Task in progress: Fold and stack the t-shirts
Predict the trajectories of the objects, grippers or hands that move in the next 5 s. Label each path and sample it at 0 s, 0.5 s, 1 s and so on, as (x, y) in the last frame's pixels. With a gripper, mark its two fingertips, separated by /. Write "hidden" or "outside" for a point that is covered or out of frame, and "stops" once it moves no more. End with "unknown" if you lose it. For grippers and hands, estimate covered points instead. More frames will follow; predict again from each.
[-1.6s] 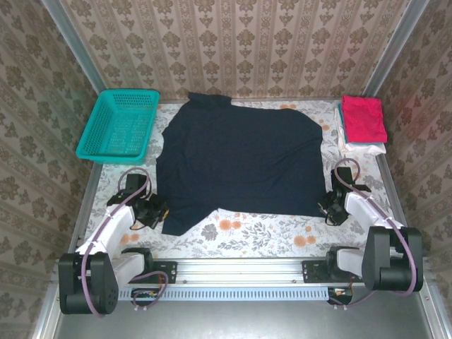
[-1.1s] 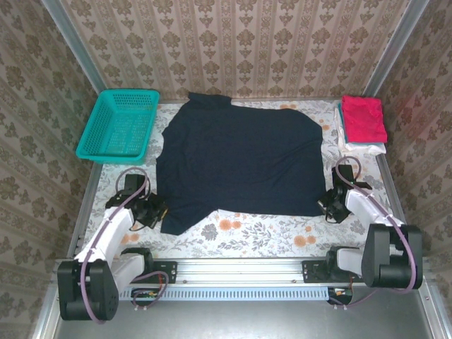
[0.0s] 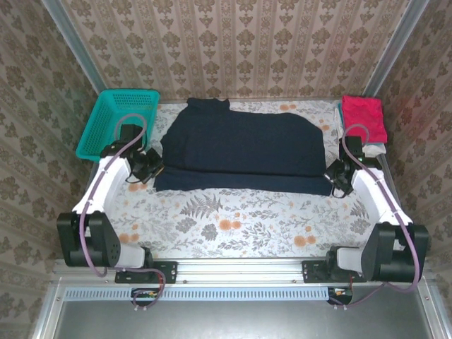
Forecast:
dark navy t-shirt: (239, 150) (239, 149) (239, 147) (239, 145) (239, 144) (239, 144) (239, 144) (239, 144) (240, 149) (241, 172) (242, 179)
robot's left gripper: (159, 170)/(159, 170) (162, 161)/(162, 161) (162, 153)/(163, 153) (163, 146)/(164, 146) (166, 144)/(166, 144) (170, 142)/(170, 142) (169, 142)/(175, 138) (174, 137)/(193, 126) (178, 165)/(196, 154) (176, 198)/(196, 186) (172, 169)/(194, 159)
robot's right gripper: (335, 181)/(335, 181) (332, 165)/(332, 165) (329, 157)/(329, 157) (326, 151)/(326, 151) (324, 151)/(324, 151) (324, 157)/(325, 157) (322, 155)/(328, 159) (302, 144)/(318, 155) (297, 158)/(311, 168) (304, 186)/(319, 198) (309, 174)/(326, 186)

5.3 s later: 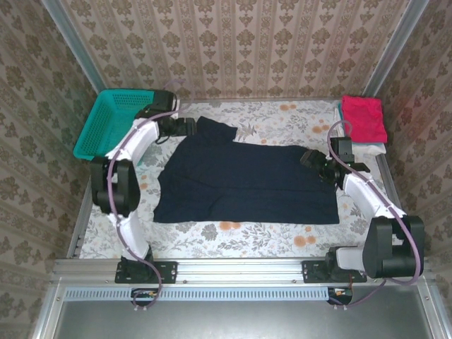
robot's left gripper: (172, 131)/(191, 129) (181, 130)/(192, 134) (183, 140)/(190, 142) (185, 142)/(185, 142) (186, 142)/(186, 142) (186, 142)/(186, 142) (187, 142)/(187, 142) stops
robot's right gripper: (306, 160)/(323, 172) (304, 161)/(320, 173) (303, 163)/(319, 174) (304, 163)/(321, 175) (315, 140)/(327, 146) (312, 158)/(312, 158) (304, 168)/(304, 168) (302, 166)/(317, 173) (300, 176)/(309, 180) (307, 168)/(307, 168) (322, 140)/(322, 140)

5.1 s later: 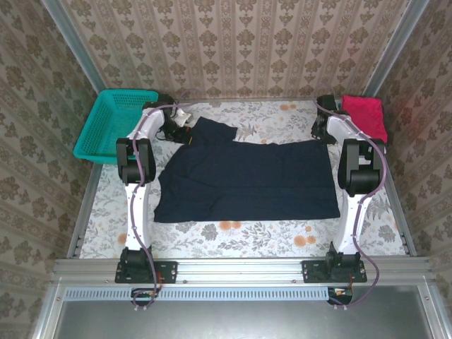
dark navy t-shirt: (245, 177) (245, 177) (245, 177) (245, 177) (245, 176) (246, 176) (246, 181) (246, 187) (246, 193) (246, 196) (246, 198)
robot's left gripper: (189, 143)/(189, 143) (189, 143)/(189, 143) (189, 143)/(189, 143) (189, 143)/(189, 143) (188, 140)/(189, 140) (186, 131)/(186, 131) (185, 141)/(185, 141) (182, 156)/(182, 156) (169, 162)/(169, 162) (167, 174)/(168, 174) (167, 188)/(168, 188)
robot's right gripper: (321, 137)/(326, 139) (318, 135)/(328, 140) (316, 137)/(325, 142) (321, 141)/(324, 142) (324, 140)/(324, 141) (330, 137)/(330, 137) (334, 147)/(334, 147) (340, 163)/(340, 164) (346, 175)/(346, 175) (343, 182)/(343, 182) (341, 185)/(341, 185)

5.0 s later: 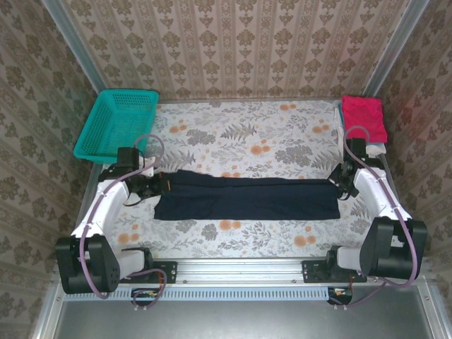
dark navy t-shirt: (246, 198) (246, 198) (246, 198) (246, 198) (246, 198) (253, 183) (253, 173) (251, 169) (251, 169) (264, 169) (277, 168)
robot's left gripper: (167, 188)/(168, 188) (169, 192)/(169, 192) (169, 200)/(169, 200) (161, 209)/(174, 202) (176, 193)/(197, 184) (185, 171)/(205, 163) (200, 129)/(217, 124) (202, 124)/(219, 118) (185, 119)/(207, 116) (194, 159)/(218, 163) (239, 160)/(256, 176)
robot's right gripper: (341, 185)/(341, 185) (341, 173)/(341, 173) (339, 187)/(339, 187) (331, 182)/(346, 192) (297, 176)/(315, 184) (293, 181)/(310, 189) (281, 189)/(300, 195) (272, 175)/(292, 177) (234, 135)/(248, 135) (211, 137)/(223, 139) (248, 128)/(261, 133)

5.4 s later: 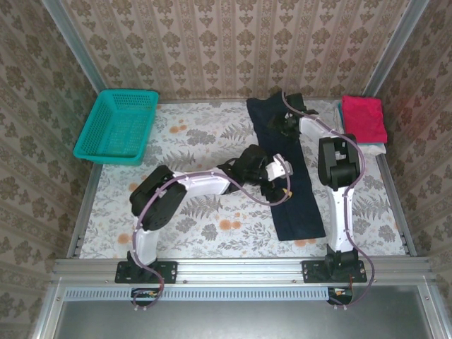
dark navy t-shirt: (287, 167) (283, 168) (273, 168) (259, 167) (256, 166) stops
robot's left gripper: (284, 172)/(290, 193) (284, 195)/(283, 206) (262, 194)/(262, 205) (247, 192)/(249, 202) (245, 188)/(249, 202) (237, 171)/(242, 192) (217, 184)/(222, 207) (211, 193)/(215, 217) (211, 194)/(215, 218) (203, 196)/(209, 220) (201, 196)/(208, 220)
robot's right gripper: (273, 127)/(285, 133) (279, 128)/(291, 135) (270, 130)/(282, 136) (249, 125)/(261, 131) (249, 122)/(265, 127) (274, 138)/(296, 135) (250, 206)/(258, 185) (255, 240)/(257, 221) (257, 245)/(258, 226) (246, 239)/(245, 218) (246, 217)/(249, 197)

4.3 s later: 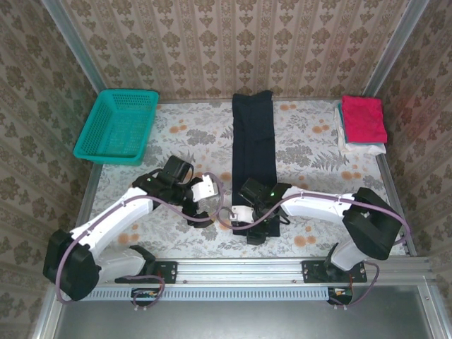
dark navy t-shirt: (255, 165) (255, 165) (255, 165) (255, 165) (255, 165) (255, 165) (255, 165) (254, 166) (254, 166) (255, 157) (255, 150)
robot's right gripper: (249, 240)/(249, 220) (242, 233)/(242, 212) (254, 216)/(259, 199) (243, 208)/(247, 190) (236, 208)/(237, 188) (249, 230)/(249, 209) (255, 241)/(254, 222) (255, 236)/(254, 226) (257, 229)/(257, 228) (258, 194)/(258, 193) (255, 168)/(255, 168)

